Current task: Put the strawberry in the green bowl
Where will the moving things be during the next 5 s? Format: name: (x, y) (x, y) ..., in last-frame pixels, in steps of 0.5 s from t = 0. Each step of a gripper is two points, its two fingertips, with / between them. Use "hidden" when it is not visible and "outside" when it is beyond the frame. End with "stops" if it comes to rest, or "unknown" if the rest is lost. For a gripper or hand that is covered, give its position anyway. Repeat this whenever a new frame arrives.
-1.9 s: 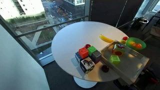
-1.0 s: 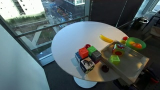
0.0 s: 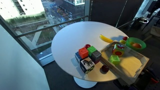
gripper: (159, 16)/(149, 18) (148, 22)/(139, 23) (144, 26)/(135, 27) (142, 29)/(133, 29) (142, 29)/(133, 29) (138, 31)/(129, 31) (133, 34)/(125, 34) (133, 36)/(124, 36) (132, 37)/(123, 37) (130, 38)/(125, 39) (130, 38)/(125, 38)

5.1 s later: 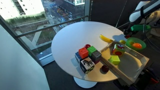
red strawberry: (128, 37) (130, 34) (133, 37) (137, 41) (136, 44) stops
gripper: (130, 37)/(125, 37) (132, 34)/(127, 34) (137, 34)/(132, 34) (142, 37)/(135, 38) (146, 36)/(137, 39) (152, 34)/(143, 37) (157, 32)/(149, 36) (155, 33)/(148, 39) outside/(157, 41) outside outside

